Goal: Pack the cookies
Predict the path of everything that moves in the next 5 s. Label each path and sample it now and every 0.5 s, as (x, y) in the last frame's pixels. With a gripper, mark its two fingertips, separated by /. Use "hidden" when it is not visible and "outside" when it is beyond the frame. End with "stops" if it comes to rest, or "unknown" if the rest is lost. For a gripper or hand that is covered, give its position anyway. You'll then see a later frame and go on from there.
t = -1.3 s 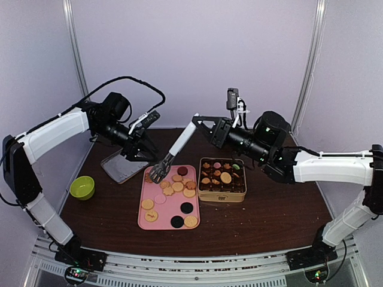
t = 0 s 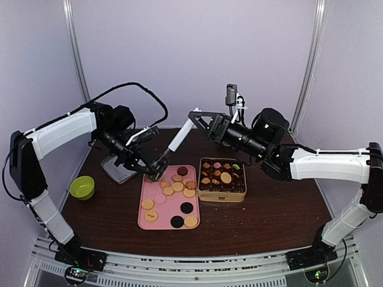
white-handled metal tongs: (175, 145) (174, 142) (173, 139) (172, 137) (172, 139) (172, 142) (172, 145) (170, 148) (170, 148) (169, 149) (180, 149)
robot's left gripper: (154, 173)/(154, 173) (151, 169)/(151, 169) (151, 168)/(151, 168) (153, 168)/(153, 168) (153, 169)/(153, 169) (151, 172)/(151, 172) (150, 173)/(150, 174) (147, 176)/(147, 176) (147, 177)/(147, 177) (147, 178)/(147, 178) (148, 168)/(147, 174)
robot's right gripper: (189, 115)/(195, 115) (179, 134)/(185, 131) (169, 130)/(172, 129) (171, 132)/(173, 132) (173, 136)/(177, 134) (174, 140)/(178, 138) (179, 134)/(182, 132) (174, 142)/(177, 138) (173, 145)/(176, 142) (168, 141)/(171, 139) (181, 146)/(184, 143)

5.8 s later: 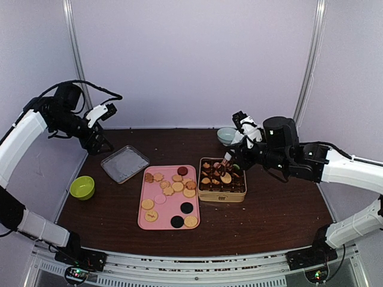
white-handled metal tongs: (231, 152) (227, 158) hidden hidden hidden hidden hidden (229, 159) (228, 159) (230, 153) (231, 155)
robot's left gripper: (104, 133)/(113, 149) (94, 133)/(108, 148) (94, 132)/(108, 148) (95, 132)/(109, 148) (96, 133)/(109, 148) (97, 133)/(110, 148) stops
robot's right gripper: (226, 149)/(234, 144) (215, 156)/(223, 151) (211, 159)/(219, 153) (210, 161)/(218, 156) (211, 163)/(219, 158) (217, 157)/(223, 153) (221, 158)/(227, 154) (225, 154)/(230, 150) (222, 157)/(226, 153) (224, 150)/(231, 144) (227, 150)/(231, 146)

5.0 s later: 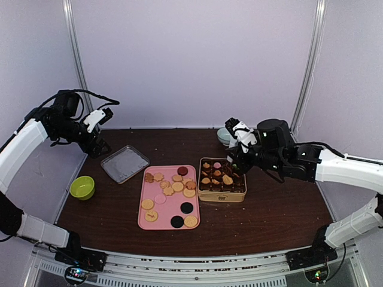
white-handled metal tongs: (231, 155) (231, 157) (232, 155) (232, 154) (232, 155) (233, 153) (232, 156) (233, 150) (183, 162) (160, 171) (163, 173)
robot's right gripper: (227, 151)/(231, 147) (227, 155)/(231, 151) (229, 149)/(234, 146) (227, 150)/(232, 147) (226, 154)/(231, 151) (229, 148)/(233, 145) (228, 153)/(232, 150) (228, 143)/(233, 140) (177, 154)/(184, 149) (155, 169)/(163, 162) (158, 169)/(166, 163)

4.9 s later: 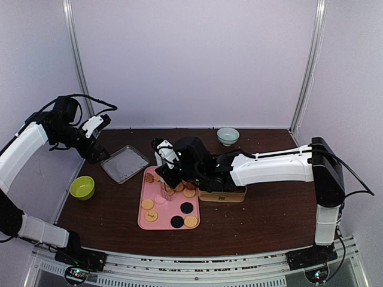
white-handled metal tongs: (163, 174) (165, 166) (166, 160) (224, 150) (244, 159) (242, 158) (240, 156) (239, 152) (231, 149) (181, 149) (158, 159)
flower-shaped tan cookie: (169, 191) (170, 185) (169, 180) (221, 171) (241, 178) (241, 179) (239, 180) stops
robot's right gripper: (157, 171)/(165, 164) (159, 162)/(164, 158) (161, 155)/(166, 151) (221, 144)/(226, 140) (241, 153)/(246, 150) (238, 152)/(243, 149) (236, 150)/(241, 147) (237, 149)/(243, 144) (231, 139)/(238, 135) (171, 145)/(178, 140) (153, 153)/(160, 148)

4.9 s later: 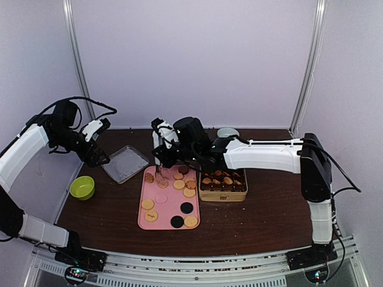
white-handled metal tongs: (159, 158) (157, 162) (161, 164) (161, 162) (162, 161) (161, 164) (177, 153) (199, 160) (205, 165) (206, 162) (206, 160)
swirled tan cookie: (163, 184) (163, 184) (163, 184) (164, 183) (164, 182) (162, 183) (176, 173) (199, 179) (207, 186) stops
robot's right gripper: (153, 152)/(160, 147) (152, 156)/(159, 151) (156, 158)/(163, 153) (157, 160)/(164, 155) (157, 154)/(164, 149) (155, 161)/(163, 156) (164, 157)/(171, 152) (197, 153)/(205, 148) (201, 159)/(209, 154) (201, 158)/(209, 152) (202, 154)/(208, 150)

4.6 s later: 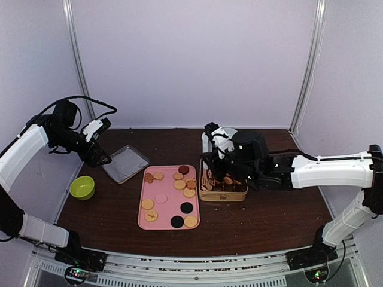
white-handled metal tongs: (206, 161) (206, 159) (205, 158) (180, 139) (159, 149) (155, 156) (164, 156) (190, 159) (217, 165) (219, 166) (221, 167)
leaf-shaped tan cookie: (158, 176) (158, 176) (158, 176) (158, 176) (158, 176) (159, 176) (167, 176) (191, 180) (216, 187) (218, 188) (220, 188)
robot's right gripper: (202, 155)/(209, 151) (201, 155)/(206, 152) (199, 153)/(204, 150) (180, 131)/(187, 128) (149, 143)/(158, 138) (146, 140)/(155, 136) (154, 142)/(160, 140) (189, 132)/(196, 130) (217, 148)/(223, 146) stops

